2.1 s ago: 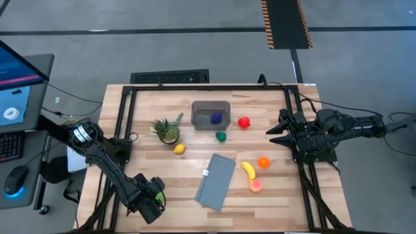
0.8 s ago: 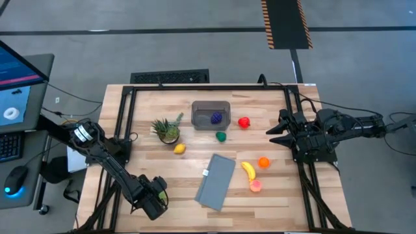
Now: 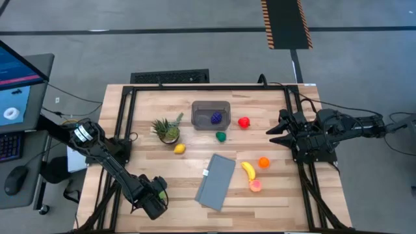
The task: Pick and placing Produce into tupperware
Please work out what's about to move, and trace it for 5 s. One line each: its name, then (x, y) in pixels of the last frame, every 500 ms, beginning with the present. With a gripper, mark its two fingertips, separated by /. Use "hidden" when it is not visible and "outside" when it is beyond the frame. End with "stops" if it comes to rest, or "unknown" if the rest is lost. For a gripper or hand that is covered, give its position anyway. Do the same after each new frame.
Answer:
light green oval fruit: (159, 198) (160, 197) (162, 196) (163, 195) (168, 192) (177, 185) (186, 174) (191, 160) (196, 146) (198, 134) (200, 123)
robot's left gripper: (152, 192)/(159, 202) (154, 194)/(159, 202) (154, 194)/(160, 202) (158, 194)/(164, 202) (166, 190)/(172, 197) (176, 180)/(182, 189) (185, 169)/(190, 177) (188, 157)/(194, 165) (195, 141)/(200, 150) (198, 124)/(203, 133) (199, 117)/(203, 126)

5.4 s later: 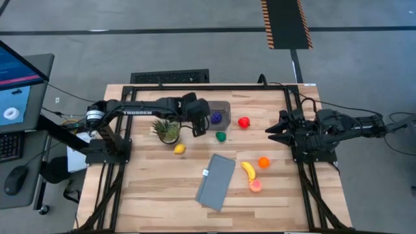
light green oval fruit: (202, 114) (202, 107) (203, 105) (203, 105) (205, 111) (207, 111) stops
robot's left gripper: (201, 110)/(204, 120) (201, 103)/(203, 112) (201, 102)/(203, 110) (202, 101)/(203, 110) (203, 108)/(204, 116) (206, 108)/(207, 116) stops
robot's right gripper: (268, 137)/(265, 130) (259, 137)/(258, 131) (252, 134)/(251, 127) (253, 128)/(252, 121) stops

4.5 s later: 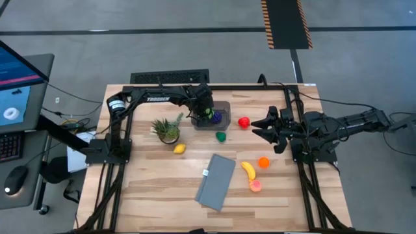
robot's left gripper: (207, 111)/(208, 118) (206, 110)/(208, 117) (206, 109)/(208, 117) (207, 108)/(209, 118) (207, 108)/(209, 118) (209, 106)/(211, 116) (210, 110)/(211, 120) (203, 108)/(205, 119) (180, 96)/(185, 110) (156, 96)/(164, 110) (152, 96)/(161, 109)
robot's right gripper: (253, 130)/(251, 123) (253, 130)/(251, 123) (253, 130)/(251, 123) (253, 131)/(251, 123) (256, 148)/(256, 142) (260, 145)/(262, 139) (262, 135)/(267, 127) (258, 129)/(265, 121) (252, 127)/(257, 118) (252, 128)/(254, 118) (249, 127)/(251, 119)

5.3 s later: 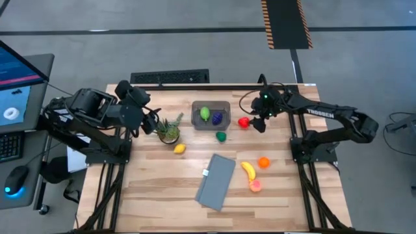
robot's right gripper: (248, 123)/(250, 114) (247, 122)/(250, 111) (247, 124)/(249, 112) (245, 124)/(247, 112) (243, 129)/(245, 117) (242, 127)/(244, 115) (243, 129)/(245, 117) (243, 130)/(245, 118) (243, 130)/(245, 120) (243, 130)/(245, 120) (245, 125)/(248, 116)

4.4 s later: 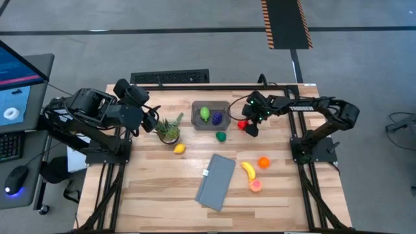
red bell pepper: (243, 124) (245, 120) (246, 116) (245, 113) (245, 110) (243, 107) (239, 108) (231, 106) (221, 108) (214, 114) (211, 118)
robot's right gripper: (243, 130)/(245, 121) (245, 126)/(247, 116) (246, 120)/(249, 111) (247, 116)/(250, 107) (246, 115)/(249, 105) (242, 113)/(245, 102) (240, 114)/(243, 103) (232, 112)/(235, 102) (222, 114)/(224, 103) (215, 119)/(217, 109) (212, 124)/(214, 114)

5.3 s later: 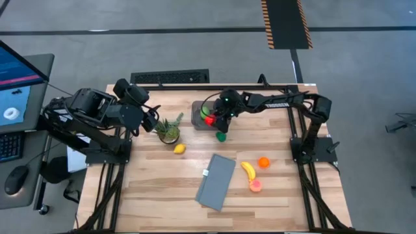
robot's right gripper: (211, 126)/(213, 116) (211, 125)/(213, 116) (211, 125)/(214, 115) (211, 124)/(214, 114) (210, 123)/(212, 112) (214, 126)/(214, 114) (223, 120)/(223, 107) (236, 124)/(236, 111) (244, 129)/(244, 116) (253, 130)/(255, 116) (261, 132)/(266, 119)

